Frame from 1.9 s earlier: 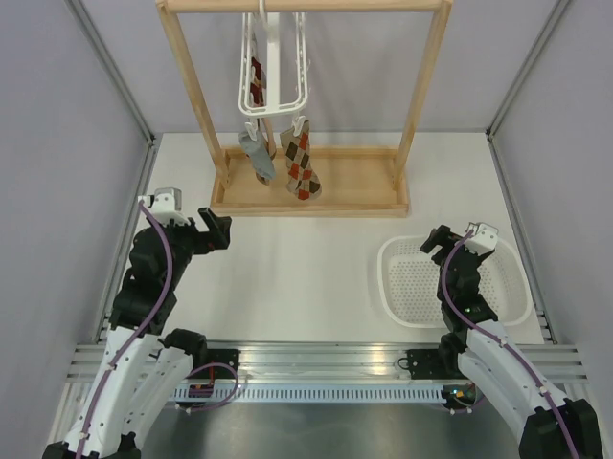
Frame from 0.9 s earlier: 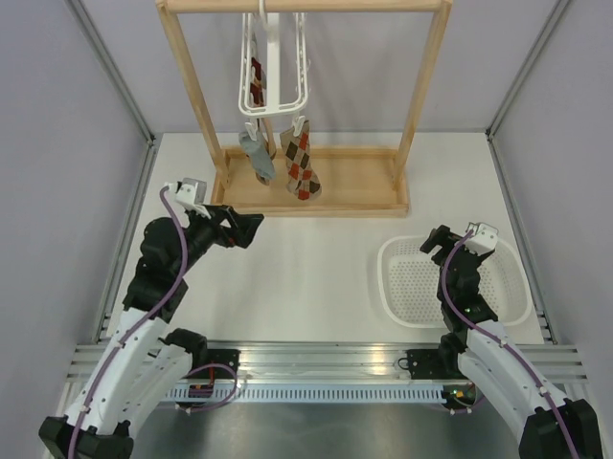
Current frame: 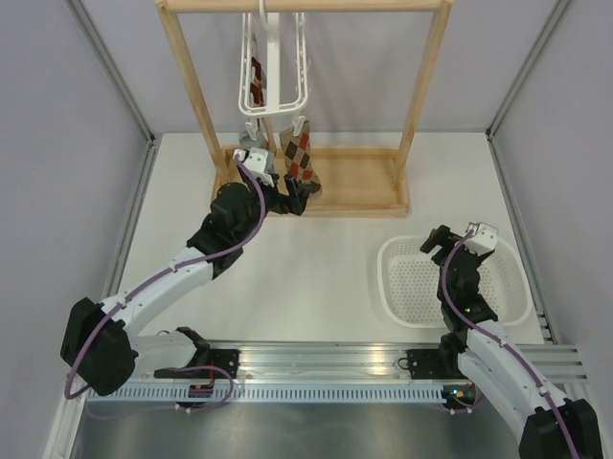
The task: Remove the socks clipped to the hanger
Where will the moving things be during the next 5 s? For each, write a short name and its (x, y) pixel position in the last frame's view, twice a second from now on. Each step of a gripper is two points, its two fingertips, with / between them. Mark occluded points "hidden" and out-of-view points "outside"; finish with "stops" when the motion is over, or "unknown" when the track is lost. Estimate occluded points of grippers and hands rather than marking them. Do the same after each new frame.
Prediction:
brown argyle sock: (301, 163) (301, 163) (303, 162) (303, 166) (306, 182) (301, 184) (298, 185) (301, 184) stops
grey sock: (258, 155) (257, 155) (258, 155) (256, 153) (250, 151) (246, 150) stops
robot's left gripper: (279, 175)/(310, 184) (290, 172)/(310, 178) (303, 174)/(303, 174) (302, 179)/(302, 179) (309, 199)/(309, 199) (301, 203)/(301, 203) (302, 202)/(302, 202) (308, 205)/(308, 205) (306, 204)/(306, 204) (309, 202)/(309, 202) (311, 202)/(311, 202)
robot's right gripper: (434, 230)/(463, 242) (434, 229)/(463, 242) (434, 229)/(463, 241) (431, 227)/(458, 237) (404, 184)/(432, 185) (357, 159)/(385, 149) (312, 181)/(340, 166) (307, 197)/(335, 181) (322, 221)/(349, 207) (311, 229)/(339, 213) (296, 230)/(323, 213)

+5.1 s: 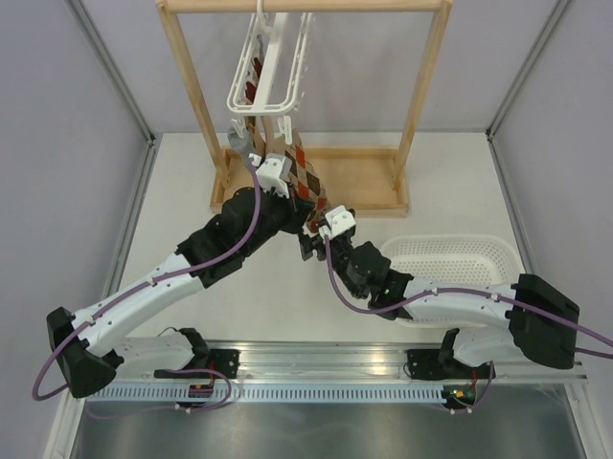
brown argyle sock: (302, 180) (304, 177) (306, 176) (310, 178) (318, 180) (321, 180) (318, 183) (315, 188) (311, 189) stops
grey sock: (243, 149) (244, 150) (242, 150) (249, 153) (257, 154) (264, 155) (260, 153) (257, 155) (257, 154) (256, 150) (255, 149)
second argyle sock: (256, 132) (257, 132) (256, 132) (259, 132) (261, 134) (262, 136) (262, 136) (261, 136) (264, 139) stops
robot's left gripper: (313, 203)/(313, 203) (311, 202)/(311, 202) (295, 204)/(316, 208) (267, 200)/(299, 211) (276, 179)/(307, 196) (282, 151)/(306, 171) (293, 139)/(316, 158) (287, 122)/(309, 137) (293, 115)/(311, 130) (291, 117)/(308, 128) (290, 116)/(307, 124)
robot's right gripper: (296, 226)/(324, 210) (318, 210)/(324, 208) (331, 211)/(331, 211) (329, 223)/(329, 223) (329, 229)/(329, 229) (332, 231)/(332, 231) (329, 234)/(329, 234) (327, 240)/(327, 240) (321, 247)/(321, 247) (319, 250)/(319, 250) (320, 252)/(320, 252)

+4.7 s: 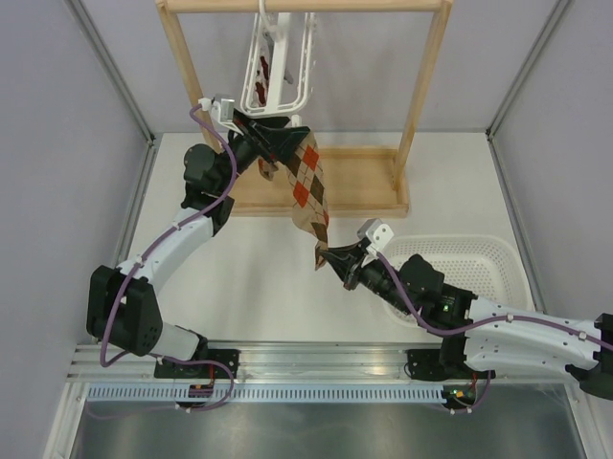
brown argyle sock: (307, 190) (309, 191) (310, 192) (307, 194) (302, 192) (302, 205) (314, 267) (324, 274) (341, 248) (383, 223) (431, 208)
grey sock: (255, 149) (255, 149) (257, 150) (259, 150) (251, 146) (252, 148) (259, 154) (251, 149) (236, 145) (237, 149) (249, 154)
robot's left gripper: (289, 117)/(307, 126) (294, 116)/(308, 123) (302, 115)/(306, 117) (301, 118)/(313, 124) (297, 120)/(311, 125) (301, 119)/(309, 122) (305, 116)/(307, 118) (302, 123)/(312, 127) (285, 152)/(302, 157) (251, 188)/(278, 194) (224, 209)/(256, 217)
robot's right gripper: (320, 250)/(320, 250) (319, 252)/(319, 252) (317, 254)/(317, 254) (316, 255)/(316, 255) (314, 257)/(314, 257) (311, 259)/(311, 259) (312, 261)/(312, 261) (319, 256)/(319, 256) (333, 243)/(333, 243) (376, 208)/(376, 208) (433, 195)/(433, 195)

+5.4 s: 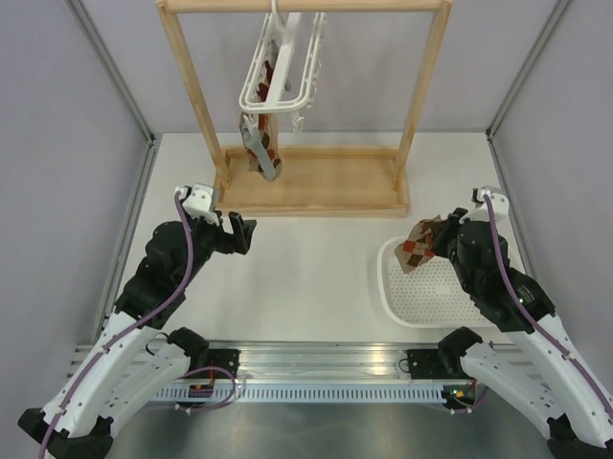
brown argyle sock: (420, 244) (438, 265) (425, 282) stops
grey sock: (258, 151) (253, 154) (258, 152) (255, 153) (257, 152) (256, 153) (256, 153) (247, 151) (241, 155) (245, 161) (252, 166)
robot's left gripper: (222, 212)/(254, 220) (222, 212)/(254, 221) (223, 214)/(255, 223) (231, 211)/(262, 216) (244, 177)/(275, 177) (256, 171)/(287, 168) (262, 168)/(276, 166) (262, 170)/(262, 170) (258, 174)/(258, 174) (262, 184)/(262, 184) (264, 192)/(264, 192)
robot's right gripper: (434, 224)/(434, 224) (438, 244)/(438, 244) (421, 239)/(455, 251) (409, 243)/(442, 253) (393, 241)/(426, 247) (388, 242)/(419, 245) (386, 242)/(417, 245) (384, 243)/(415, 245) (376, 234)/(407, 234) (348, 202)/(379, 197) (274, 172)/(308, 162)

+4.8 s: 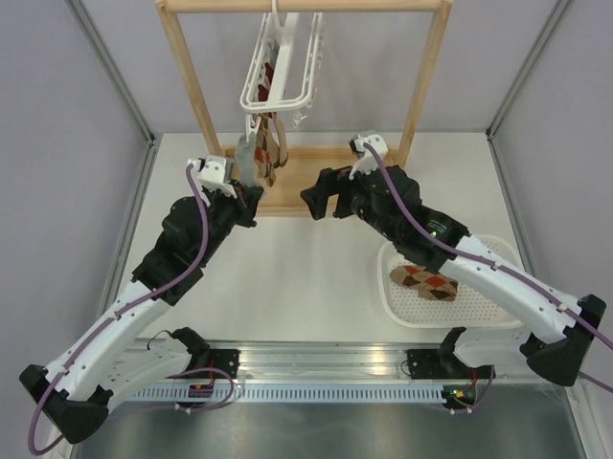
grey sock: (248, 163) (257, 169) (259, 169) (259, 170) (260, 170) (259, 171) (259, 175) (268, 190) (264, 190) (258, 190) (299, 216)
robot's left gripper: (261, 187)/(261, 187) (267, 194)/(267, 194) (269, 196)/(269, 196) (270, 197)/(270, 197) (270, 197)/(270, 197) (272, 198)/(272, 198) (273, 199)/(273, 199) (280, 204)/(280, 204) (276, 203)/(276, 203) (266, 202)/(266, 202) (307, 227)/(307, 227)
robot's right gripper: (304, 191)/(337, 182) (259, 155)/(295, 145) (253, 146)/(289, 136) (248, 131)/(273, 125) (248, 120)/(268, 115) (251, 121)/(259, 119) (256, 119)/(262, 117) (258, 118)/(265, 116) (249, 130)/(284, 122) (283, 157)/(319, 149) (352, 190)/(384, 193)

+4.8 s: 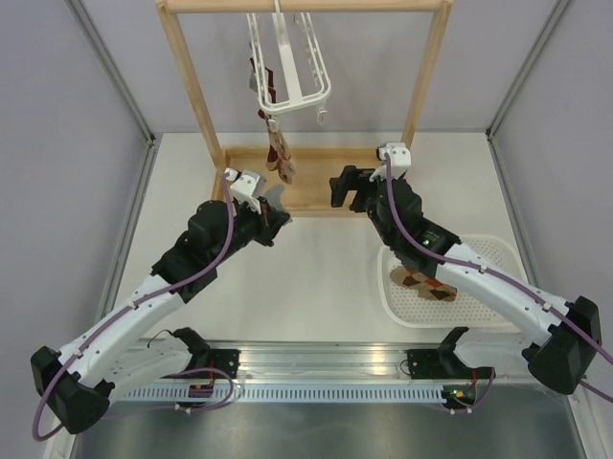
grey sock: (276, 202) (345, 244) (407, 268) (412, 286) (410, 297) stops
second argyle sock: (278, 142) (269, 141) (274, 141) (271, 140) (271, 140) (274, 141) (273, 141) (272, 141) (270, 140) (270, 141) (264, 143)
robot's left gripper: (288, 214)/(288, 214) (351, 261)/(351, 261) (411, 281)/(411, 281) (413, 280)/(428, 309) (406, 272)/(426, 301) (354, 241)/(380, 272) (231, 179)/(268, 185) (240, 169)/(274, 174) (252, 162)/(285, 166) (265, 164)/(276, 164) (268, 166)/(268, 166)
robot's right gripper: (332, 179)/(366, 178) (380, 201)/(410, 209) (439, 206)/(467, 222) (459, 211)/(487, 230) (455, 210)/(484, 230) (447, 213)/(477, 231) (440, 212)/(470, 229) (434, 211)/(464, 227) (421, 211)/(451, 226) stops

